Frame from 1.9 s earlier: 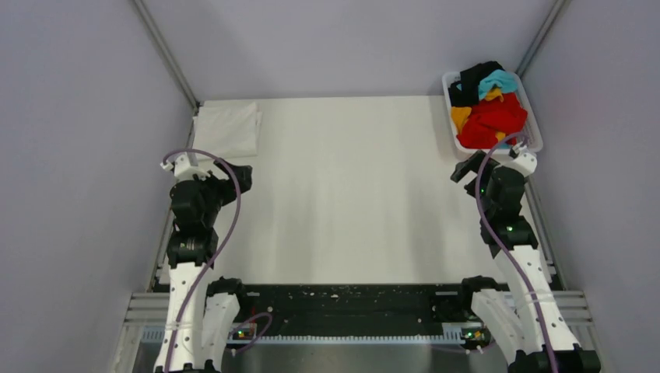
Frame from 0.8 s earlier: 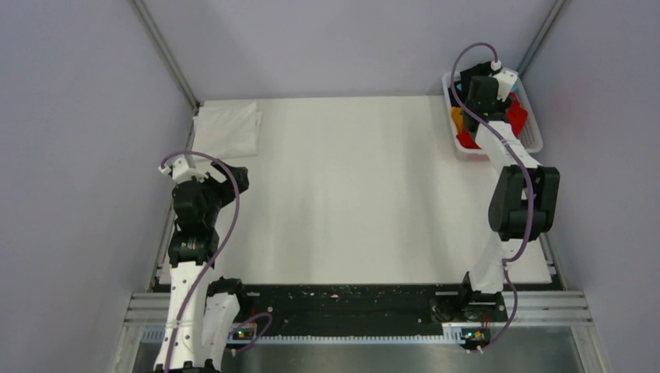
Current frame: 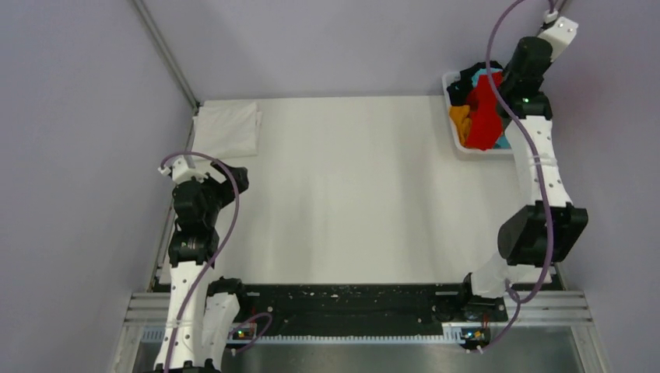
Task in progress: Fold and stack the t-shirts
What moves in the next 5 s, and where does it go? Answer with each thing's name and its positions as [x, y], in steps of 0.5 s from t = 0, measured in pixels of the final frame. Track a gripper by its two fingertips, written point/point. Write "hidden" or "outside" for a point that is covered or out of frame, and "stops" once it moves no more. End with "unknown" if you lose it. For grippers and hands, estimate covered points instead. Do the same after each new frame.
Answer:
red t-shirt: [489, 107] [540, 64] [410, 124] [337, 169] [334, 196] [334, 197] [341, 188] [325, 165] [330, 146] [339, 96] [356, 158]
robot's left gripper: [221, 184]/[243, 168] [227, 188]/[248, 172] [224, 193]/[246, 176] [232, 202]/[252, 183] [265, 225]/[284, 211] [287, 223]/[290, 221] [281, 188]/[281, 188] [219, 129]/[219, 129] [234, 77]/[234, 77] [239, 36]/[239, 36] [263, 149]/[263, 149]
robot's right gripper: [525, 63]/[526, 63] outside [400, 49]/[401, 49] [405, 177]/[433, 182] [404, 192]/[430, 198] [388, 196]/[410, 198] [398, 181]/[398, 181] [428, 114]/[429, 114] [421, 89]/[422, 89] [437, 50]/[438, 50] [415, 169]/[416, 169]

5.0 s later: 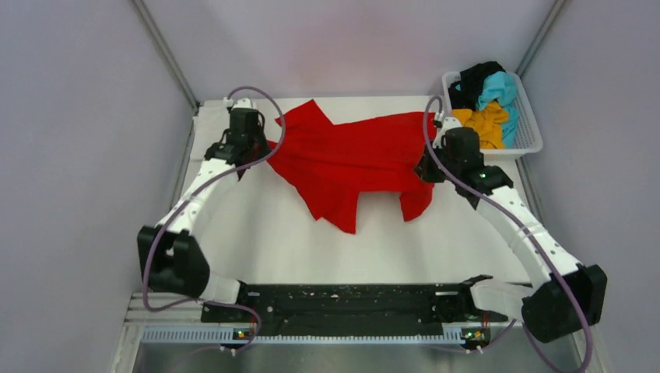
red t-shirt: [356, 159] [355, 173] [355, 173] [356, 173] [354, 177] [353, 180] [353, 180] [354, 179] [354, 179] [354, 179] [352, 190]
robot's left gripper: [263, 148]/[263, 148] [260, 165]/[285, 155] [270, 237]/[291, 224] [295, 242]/[296, 241] [286, 241]/[286, 241] [266, 264]/[291, 253] [283, 271]/[297, 264] [296, 263]/[296, 263] [298, 258]/[298, 258] [295, 257]/[295, 257] [288, 279]/[288, 279]
robot's right gripper: [416, 168]/[416, 168] [404, 180]/[433, 184] [423, 208]/[450, 221] [425, 204]/[451, 220] [425, 211]/[451, 226] [428, 216]/[455, 231] [443, 209]/[468, 228] [444, 210]/[469, 230] [441, 223]/[465, 241] [445, 222]/[456, 232] [445, 240]/[446, 240]

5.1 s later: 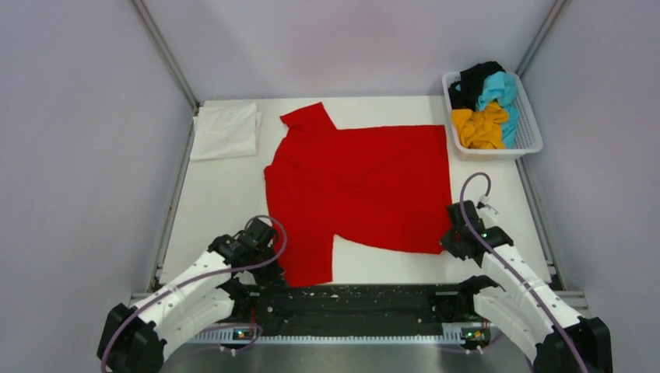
robot's left gripper: [288, 285]/[288, 285] [292, 291]/[292, 291] [306, 254]/[306, 254] [279, 282]/[279, 282] [294, 253]/[294, 253] [290, 197]/[290, 197] [286, 176]/[286, 176] [296, 169]/[296, 169] [289, 164]/[314, 153] [284, 197]/[309, 184] [286, 220]/[309, 206]
robot's right gripper: [446, 244]/[446, 245] [445, 263]/[445, 263] [442, 247]/[443, 247] [449, 253]/[450, 253] [446, 246]/[447, 247] [445, 227]/[446, 227] [448, 214]/[450, 215] [448, 210]/[452, 213] [445, 193]/[469, 211] [408, 206]/[434, 217] [423, 187]/[449, 200]

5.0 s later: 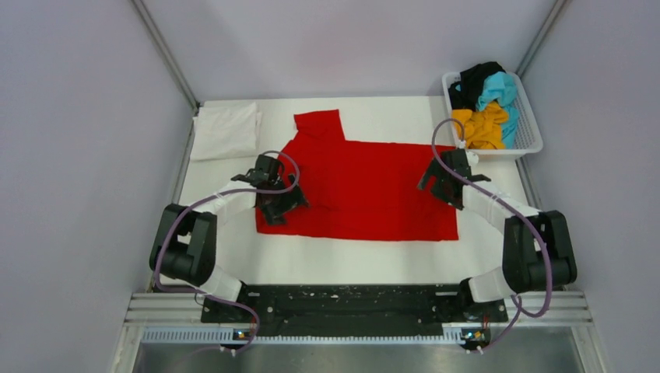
red t-shirt: [357, 185] [357, 185] [355, 191] [357, 214] stops
robot's left gripper: [286, 220]/[309, 206] [285, 220]/[306, 204] [282, 231]/[300, 213] [274, 260]/[292, 239] [282, 236]/[299, 221] [294, 234]/[297, 232] [304, 222]/[304, 222] [345, 195]/[345, 195] [331, 196]/[356, 188] [290, 239]/[315, 225] [286, 251]/[305, 232]
robot's right gripper: [423, 187]/[449, 200] [418, 193]/[445, 205] [407, 211]/[432, 223] [417, 238]/[442, 254] [415, 223]/[440, 237] [416, 223]/[441, 237] [418, 221]/[444, 235] [423, 214]/[450, 226] [424, 215]/[452, 226] [416, 224]/[442, 234] [416, 223]/[442, 234]

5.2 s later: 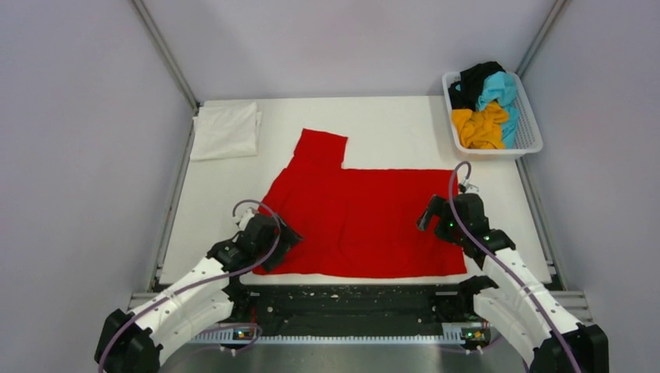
red t-shirt: [358, 215] [356, 217] [356, 217] [356, 217] [356, 217] [356, 217] [356, 217] [356, 218] [356, 221] [356, 225] [357, 229]
robot's left gripper: [283, 258]/[302, 239] [276, 193]/[302, 178] [294, 121]/[317, 112] [304, 132]/[324, 125] [313, 137]/[314, 136] [311, 138]/[311, 138] [312, 134]/[312, 134] [312, 139]/[312, 139] [313, 138]/[313, 138] [307, 156]/[307, 156] [295, 180]/[295, 180]
robot's right gripper: [418, 221]/[444, 231] [427, 196]/[455, 208] [430, 195]/[459, 206] [428, 195]/[458, 206] [427, 193]/[456, 204] [427, 168]/[454, 178] [431, 162]/[453, 170] [443, 174]/[451, 177] [443, 172]/[443, 172] [439, 180]/[440, 180] [445, 187]/[445, 187]

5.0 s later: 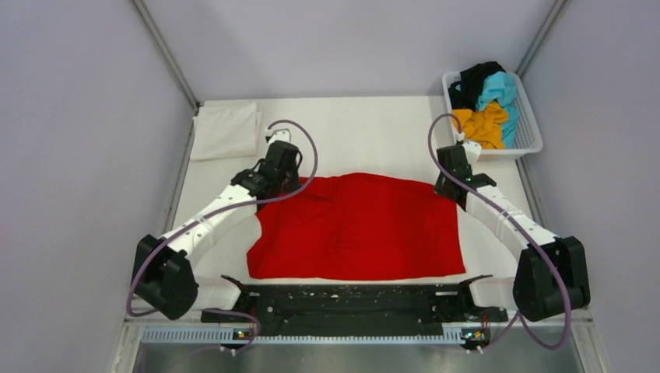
red t-shirt: [357, 229] [357, 235] [357, 238] [357, 238] [356, 228] [367, 193] [369, 186] stops
robot's left gripper: [294, 180]/[294, 180] [287, 207]/[287, 207] [277, 253]/[291, 249] [286, 235]/[313, 227] [299, 205]/[321, 191] [361, 124]/[373, 108] [369, 119]/[383, 106] [351, 152]/[375, 147] [329, 264]/[351, 262] [354, 264]/[356, 264] [351, 271]/[351, 271]
robot's right gripper: [445, 187]/[446, 187] [452, 192]/[452, 192] [454, 209]/[461, 211] [428, 196]/[456, 208] [401, 211]/[427, 219] [370, 246]/[393, 243] [374, 239]/[398, 234] [405, 226]/[433, 232] [416, 243]/[433, 250] [420, 243]/[432, 249] [417, 256]/[418, 256]

